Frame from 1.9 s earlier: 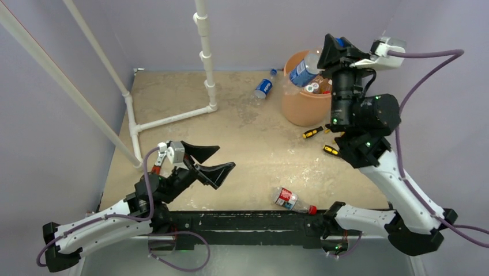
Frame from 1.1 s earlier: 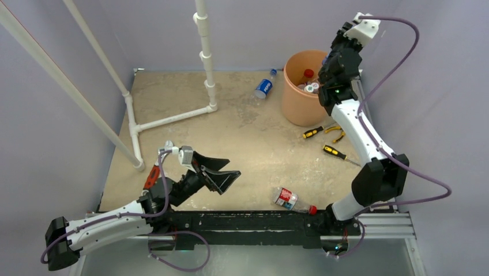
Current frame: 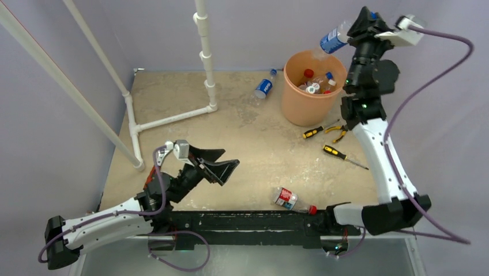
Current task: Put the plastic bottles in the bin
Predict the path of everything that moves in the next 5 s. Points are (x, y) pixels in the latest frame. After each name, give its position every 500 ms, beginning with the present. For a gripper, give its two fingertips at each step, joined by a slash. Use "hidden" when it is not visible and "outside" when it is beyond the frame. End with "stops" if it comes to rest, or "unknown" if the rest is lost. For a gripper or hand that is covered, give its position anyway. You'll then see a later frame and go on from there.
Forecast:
clear water bottle with light blue label: (338, 37) (324, 51) (309, 64) (302, 73) (304, 79) (307, 81) stops
robot's left gripper: (225, 149)/(238, 160) (221, 144)/(235, 155) (223, 147)/(238, 157) (224, 150)/(240, 160) (224, 150)/(239, 160) (222, 151)/(237, 161) (225, 142)/(246, 145) (242, 116)/(265, 122) (238, 102)/(257, 111) (249, 92)/(265, 104) (250, 95)/(265, 105)
robot's right gripper: (367, 7)/(376, 11) (337, 20)/(345, 22) (317, 37)/(324, 38) (304, 54)/(310, 55) (297, 63)/(314, 64) (316, 35)/(342, 41) (324, 65)/(347, 66) (319, 109)/(338, 106) (316, 114)/(334, 112) (318, 117)/(337, 113) (319, 116)/(340, 113)

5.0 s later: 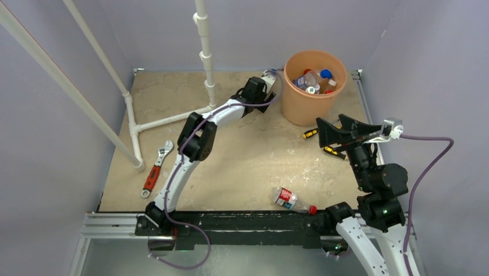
Pepsi bottle with blue cap: (264, 88) (261, 88) (255, 61) (246, 96) (241, 126) (246, 131) (249, 136) (249, 137) (271, 116) (330, 62) (352, 61)
robot's left gripper: (250, 95)/(264, 105) (247, 99)/(258, 105) (239, 81)/(253, 88) (223, 109)/(236, 116) (231, 144)/(237, 155) (238, 148)/(240, 161) (239, 150)/(241, 164) (239, 151)/(241, 165) (235, 147)/(240, 166) (210, 137)/(220, 151) (211, 138)/(222, 151)
robot's right gripper: (319, 116)/(340, 113) (319, 118)/(340, 115) (320, 120)/(340, 116) (298, 123)/(312, 114) (291, 130)/(300, 112) (283, 122)/(285, 105) (275, 116)/(273, 100) (265, 108)/(264, 102) (273, 101)/(274, 94) (359, 45)/(368, 49) (374, 39)/(384, 46)

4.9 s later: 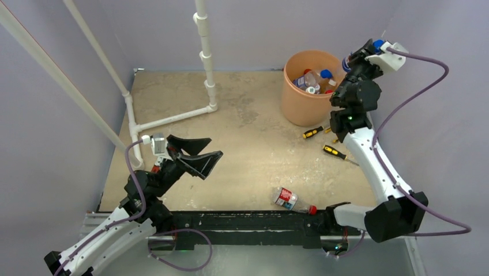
Pepsi bottle with blue cap: (354, 61) (339, 65) hidden hidden (324, 66) (322, 66) (322, 66) hidden (329, 55) (324, 61) (324, 67)
robot's right gripper: (373, 39)/(382, 46) (351, 43)/(361, 48) (336, 52)/(346, 55) (326, 48)/(335, 50) (315, 58)/(333, 62) (320, 42)/(346, 50) (311, 45)/(331, 51) (316, 46)/(325, 48) (329, 36)/(339, 38) (318, 44)/(328, 45) (317, 52)/(326, 53)

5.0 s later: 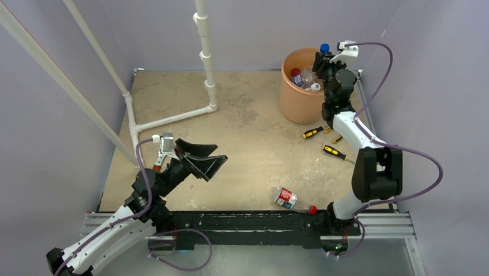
bottle with red cap and red label: (292, 201) (292, 201) (292, 201) (292, 201) (292, 201) (292, 202) (289, 200) (269, 179) (248, 159) (243, 150) (240, 145)
robot's left gripper: (217, 145)/(226, 155) (218, 145)/(227, 155) (220, 145)/(230, 154) (247, 161)/(258, 179) (278, 189)/(275, 213) (291, 186)/(284, 207) (288, 191)/(284, 204) (273, 170)/(274, 181) (247, 155)/(253, 166) (245, 148)/(251, 156) (244, 147)/(250, 155)
robot's right gripper: (317, 52)/(326, 53) (316, 51)/(335, 54) (333, 34)/(358, 42) (333, 95)/(353, 99) (320, 134)/(335, 136) (320, 142)/(336, 142) (322, 142)/(337, 142) (335, 115)/(353, 118) (317, 65)/(337, 68) (264, 113)/(273, 98) (257, 132)/(262, 114)

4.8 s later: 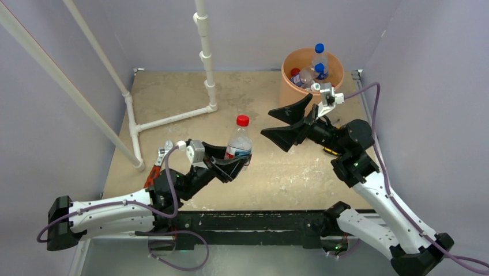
bottle with red cap and red label: (239, 143) (242, 148) (261, 105) (281, 61) (293, 34) hidden hidden (294, 67) stops
robot's left gripper: (243, 146)/(249, 154) (246, 149)/(252, 157) (246, 150)/(253, 158) (226, 142)/(242, 159) (219, 148)/(235, 162) (222, 151)/(239, 164) (227, 154)/(244, 168) (230, 156)/(248, 170) (232, 157)/(249, 171) stops
robot's right gripper: (262, 129)/(269, 112) (244, 130)/(249, 115) (241, 125)/(243, 121) (272, 77)/(279, 73) (291, 10)/(301, 11) (291, 22)/(299, 22) (291, 35)/(300, 36) (297, 39)/(311, 41) (299, 33)/(317, 36) (318, 23)/(341, 30) (299, 44)/(320, 48)

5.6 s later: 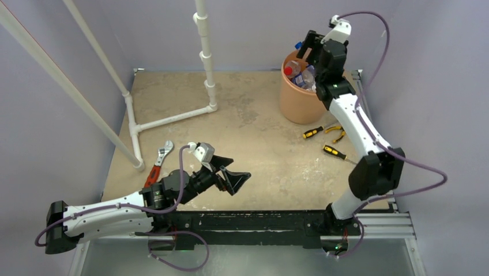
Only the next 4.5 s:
clear water bottle with light blue label: (307, 78) (308, 77) (308, 78) (309, 78) (309, 78) (309, 78) (309, 78) (309, 77) (310, 74) (316, 59)
robot's left gripper: (234, 159)/(250, 173) (237, 162)/(252, 176) (234, 161)/(249, 175) (231, 158)/(248, 171) (214, 144)/(236, 153) (200, 139)/(224, 144) (203, 146)/(227, 151) (206, 146)/(230, 152) (209, 147)/(233, 154) (211, 148)/(234, 155)
robot's right gripper: (304, 42)/(325, 48) (316, 60)/(323, 62) (316, 61)/(331, 68) (322, 42)/(343, 47) (297, 86)/(317, 77) (314, 84)/(334, 92) (328, 57)/(346, 70) (319, 59)/(334, 68) (323, 60)/(329, 63) (351, 36)/(358, 41)

